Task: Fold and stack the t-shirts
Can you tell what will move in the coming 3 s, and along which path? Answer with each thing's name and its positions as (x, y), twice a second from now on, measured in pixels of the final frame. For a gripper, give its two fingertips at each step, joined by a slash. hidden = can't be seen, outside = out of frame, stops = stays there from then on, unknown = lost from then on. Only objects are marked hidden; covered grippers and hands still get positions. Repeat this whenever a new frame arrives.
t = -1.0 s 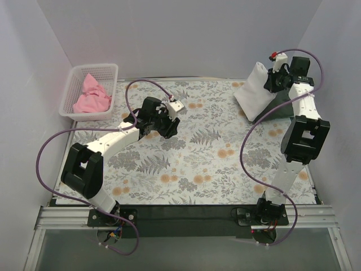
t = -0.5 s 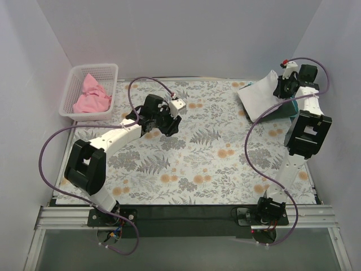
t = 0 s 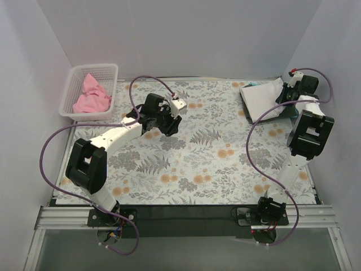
robot's left gripper: (177, 131)/(181, 132) (177, 131)/(182, 131) (176, 130)/(181, 131) (170, 132)/(175, 132) (161, 118)/(166, 116) (154, 118)/(167, 112) (154, 126)/(168, 117)
robot's right gripper: (278, 100)/(279, 100) (278, 101)/(283, 102) (281, 99)/(298, 102) (279, 110)/(292, 110) (255, 122)/(265, 121) (250, 114)/(262, 114) (245, 127)/(261, 120)

